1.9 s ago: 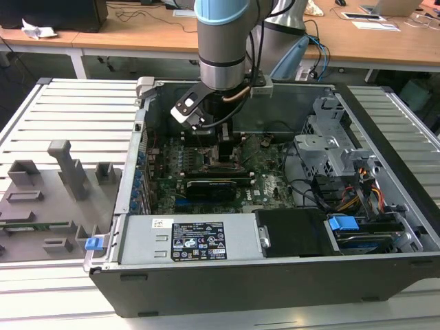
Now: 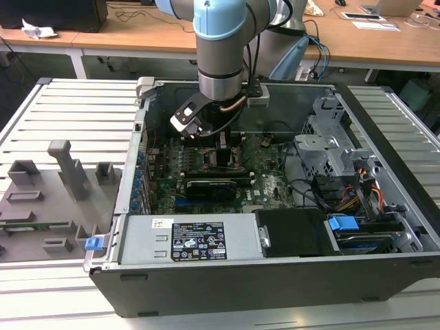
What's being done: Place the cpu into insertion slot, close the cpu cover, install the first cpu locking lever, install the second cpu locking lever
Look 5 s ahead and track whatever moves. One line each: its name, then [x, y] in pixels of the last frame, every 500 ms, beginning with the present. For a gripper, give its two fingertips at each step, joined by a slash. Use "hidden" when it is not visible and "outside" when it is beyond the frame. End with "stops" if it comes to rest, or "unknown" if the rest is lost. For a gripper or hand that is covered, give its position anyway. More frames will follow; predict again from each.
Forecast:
gripper: [222, 168]/[221, 154] [222, 168]/[221, 154] [222, 169]/[221, 153] [222, 167]/[221, 151] [222, 166]/[221, 150] [222, 157]/[222, 150] [222, 153]/[222, 153] [222, 152]/[222, 151] [222, 151]/[222, 151] [223, 150]/[223, 150] [223, 147]/[223, 147]

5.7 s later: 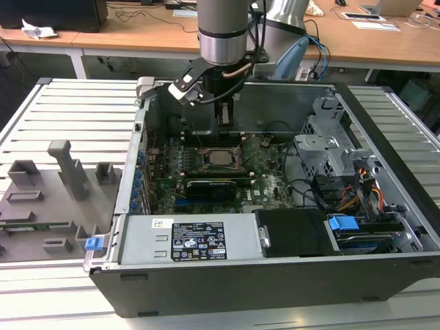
gripper: [223, 141]/[223, 140] [224, 142]/[224, 142] [225, 140]/[225, 139] [227, 138]/[227, 138] [233, 138]/[233, 138] [236, 138]/[236, 138] [238, 138]/[238, 138] [239, 138]/[239, 138] [250, 138]/[250, 138] [255, 139]/[255, 139] [259, 139]/[259, 139]

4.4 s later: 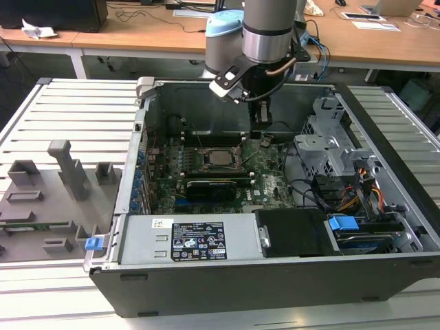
gripper: [254, 139]/[254, 138] [259, 139]/[259, 139] [261, 140]/[261, 140] [263, 140]/[263, 140] [266, 140]/[266, 140] [266, 143]/[266, 143] [264, 143]/[264, 143] [260, 143]/[260, 143] stops

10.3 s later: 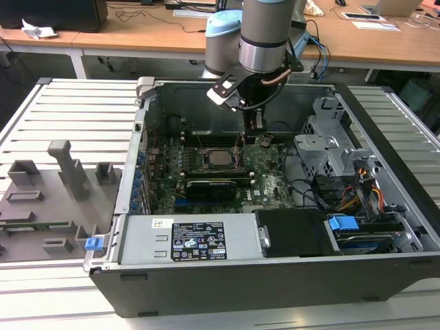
metal CPU socket cover: [239, 147] [239, 147] [238, 147] [238, 147] [235, 148] [232, 148] [229, 149] [226, 150] [223, 155] stops
gripper: [249, 144]/[249, 143] [249, 144]/[249, 143] [248, 144]/[248, 143] [248, 144]/[248, 143] [247, 144]/[247, 143] [247, 144]/[247, 143] [246, 144]/[246, 143] [243, 144]/[243, 143] [236, 144]/[236, 144] [228, 145]/[228, 145] [225, 145]/[225, 145]

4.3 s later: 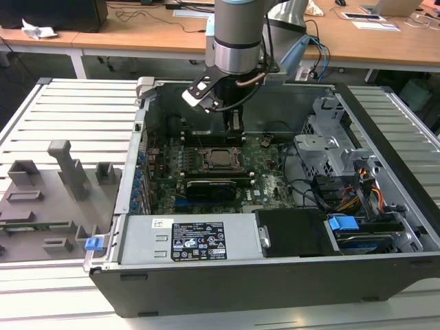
gripper: [231, 145]/[231, 145] [226, 145]/[226, 145] [223, 146]/[223, 145] [222, 144]/[222, 144] [222, 137]/[222, 137] stops

